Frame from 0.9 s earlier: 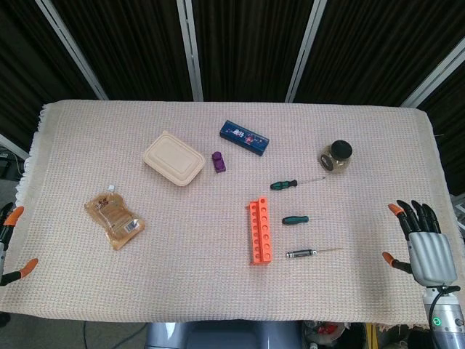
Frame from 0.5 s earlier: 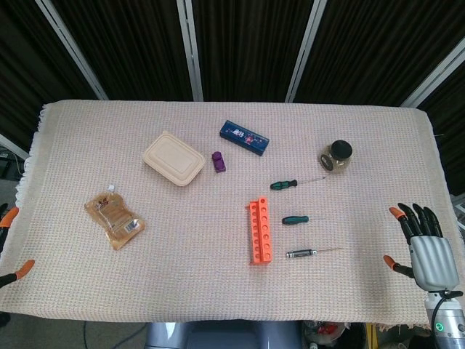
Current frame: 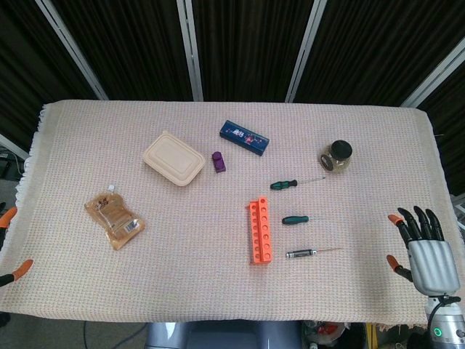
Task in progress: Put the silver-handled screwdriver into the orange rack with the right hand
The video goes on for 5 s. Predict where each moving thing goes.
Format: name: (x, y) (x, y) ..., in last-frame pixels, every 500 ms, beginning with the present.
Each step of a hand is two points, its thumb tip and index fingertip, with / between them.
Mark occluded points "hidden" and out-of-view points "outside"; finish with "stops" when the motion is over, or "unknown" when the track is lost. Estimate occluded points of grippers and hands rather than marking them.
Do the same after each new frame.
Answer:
silver-handled screwdriver: (312, 252) (312, 252) (312, 252) (312, 252) (312, 252) (312, 252) (313, 252) (310, 245) (301, 243) (286, 238) (272, 232)
left robot hand: (31, 261)/(15, 209) (29, 248)/(12, 195) (31, 243)/(16, 190) (32, 242)/(18, 189) (34, 241)/(21, 189) (34, 242)/(21, 190) (34, 243)/(22, 191) (37, 244)/(27, 192) (50, 246)/(45, 194) (59, 250)/(58, 199) (61, 252)/(60, 201)
right robot hand: (388, 257)/(389, 216) (356, 261)/(349, 230) (323, 266)/(311, 238) (304, 262)/(294, 243) (298, 258)/(290, 246) (297, 259)/(289, 248) (295, 259)/(290, 250) (296, 257)/(292, 248) (292, 250)/(290, 240) (281, 244)/(282, 232) (270, 237)/(272, 225)

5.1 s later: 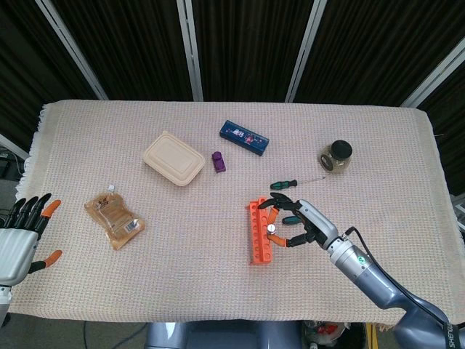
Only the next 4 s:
silver-handled screwdriver: (270, 230) (267, 232) (264, 234) (264, 241) (263, 243) (262, 242) (262, 242) (257, 247) (259, 247)
left robot hand: (60, 252)/(60, 201) (58, 251)/(56, 200) (58, 250)/(55, 199) (57, 251)/(54, 200) (56, 251)/(53, 200) (55, 251)/(52, 200) (55, 250)/(52, 199) (56, 249)/(52, 198) (53, 247)/(48, 196)
right robot hand: (268, 236)/(270, 223) (265, 237)/(267, 225) (262, 239)/(264, 227) (261, 245)/(262, 233) (259, 247)/(260, 235) (258, 245)/(258, 233) (257, 246)/(257, 234) (259, 254)/(259, 235) (262, 247)/(260, 224)

